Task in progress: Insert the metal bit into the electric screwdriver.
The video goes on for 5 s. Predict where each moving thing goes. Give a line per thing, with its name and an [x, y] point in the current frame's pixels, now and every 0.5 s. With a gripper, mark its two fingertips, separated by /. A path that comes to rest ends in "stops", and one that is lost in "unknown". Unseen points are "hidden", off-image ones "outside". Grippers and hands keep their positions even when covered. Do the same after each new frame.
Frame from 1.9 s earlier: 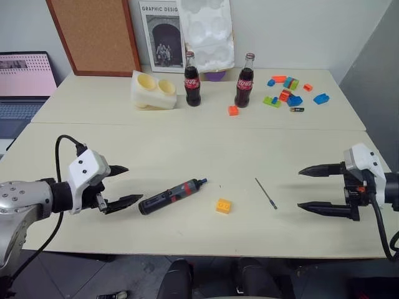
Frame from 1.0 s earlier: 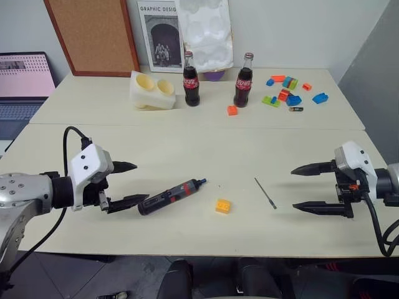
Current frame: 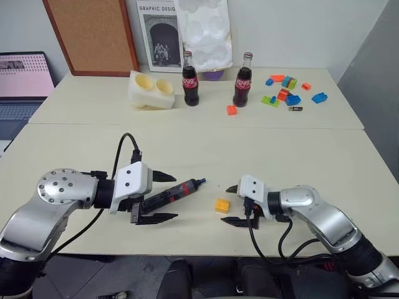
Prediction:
yellow toy brick: [223, 206] [259, 190] [295, 174] [316, 164] [316, 165] [317, 166] [318, 166] [319, 166] [321, 167] hidden hidden
black electric screwdriver: [171, 197] [170, 197] [168, 198] [168, 198] [168, 198] [168, 198] [169, 197] [169, 197] [174, 193] [198, 173] [218, 157]
left gripper: [177, 180]/[179, 215] [203, 174]/[206, 208] [230, 167]/[234, 201] [239, 158]/[245, 189] [200, 127]/[215, 152] [183, 137]/[198, 158] [185, 159]/[198, 179] [188, 178]/[196, 197] [193, 176]/[201, 192] [212, 155]/[221, 165] [225, 137]/[238, 145]
right gripper: [225, 190]/[221, 219] [260, 179]/[255, 199] [295, 167]/[290, 179] [316, 160]/[309, 170] [321, 159]/[304, 180] [298, 171]/[284, 199] [279, 180]/[268, 211] [264, 187]/[256, 220] [263, 189]/[255, 222] [266, 175]/[257, 208] [272, 149]/[259, 179]

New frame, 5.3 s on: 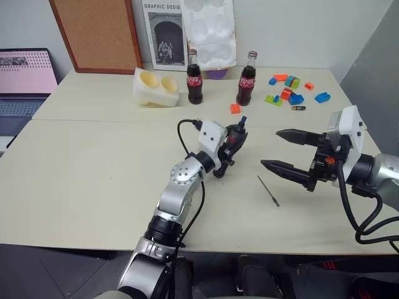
black electric screwdriver: [229, 148] [221, 152] [211, 158] [213, 158] [216, 158] [217, 158] [217, 158] [220, 154] [225, 151] [229, 155] [227, 159]
long metal bit: [269, 191] [266, 190] [264, 189] [264, 190] [264, 190] [264, 190] [266, 181] [270, 146] [270, 103] [262, 83] [252, 94]
left gripper: [233, 126]/[247, 133] [221, 132]/[235, 139] [208, 138]/[221, 145] [212, 138]/[225, 146] [216, 137]/[229, 146] [218, 137]/[231, 146] [218, 137]/[232, 146] [220, 133]/[234, 142] [224, 130]/[239, 139] [229, 133]/[244, 143] [227, 138]/[242, 148]
right gripper: [276, 133]/[260, 161] [273, 140]/[260, 168] [272, 147]/[260, 176] [271, 162]/[260, 182] [269, 179]/[259, 189] [266, 186]/[260, 191] [265, 177]/[263, 180] [269, 140]/[267, 142] [270, 96]/[268, 99] [263, 75]/[261, 78] [253, 85]/[251, 89]

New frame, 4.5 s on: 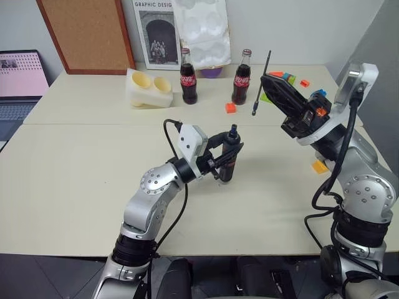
black electric screwdriver: [229, 155] [227, 159] [224, 163] [223, 166] stops
long metal bit: [262, 83] [252, 94] [241, 104] [234, 113] [232, 113] [230, 113] [228, 113] [229, 119] [231, 122] [225, 121] [228, 121]
left gripper: [229, 133]/[244, 143] [227, 138]/[242, 148] [226, 142]/[239, 153] [225, 145]/[238, 156] [224, 146]/[237, 156] stops
right gripper: [263, 75]/[261, 78] [253, 85]/[251, 89] [243, 95]/[241, 99] [235, 103]/[233, 107] [232, 105]/[230, 109] [230, 106]/[228, 110] [229, 106]/[227, 110] [229, 112]/[227, 115] [231, 115]/[229, 118] [224, 116]/[223, 119] [227, 117]/[225, 121]

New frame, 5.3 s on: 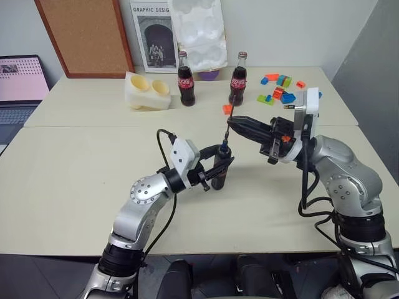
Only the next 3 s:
black electric screwdriver: [221, 166] [221, 166] [221, 166] [217, 159] [198, 134] [197, 154] [199, 146]
long metal bit: [230, 120] [229, 123] [229, 126] [231, 117] [236, 103] [240, 161] [240, 158]
left gripper: [222, 146]/[234, 157] [222, 146]/[234, 158] [222, 147]/[234, 159] [221, 139]/[232, 151] [212, 116]/[219, 130] [204, 146]/[204, 163] [201, 136]/[203, 169]
right gripper: [229, 118]/[227, 121] [228, 124]/[226, 128] [226, 130]/[225, 134] [237, 119]/[232, 137] [264, 112]/[252, 138] [279, 151]/[272, 181] [273, 158]/[267, 188]

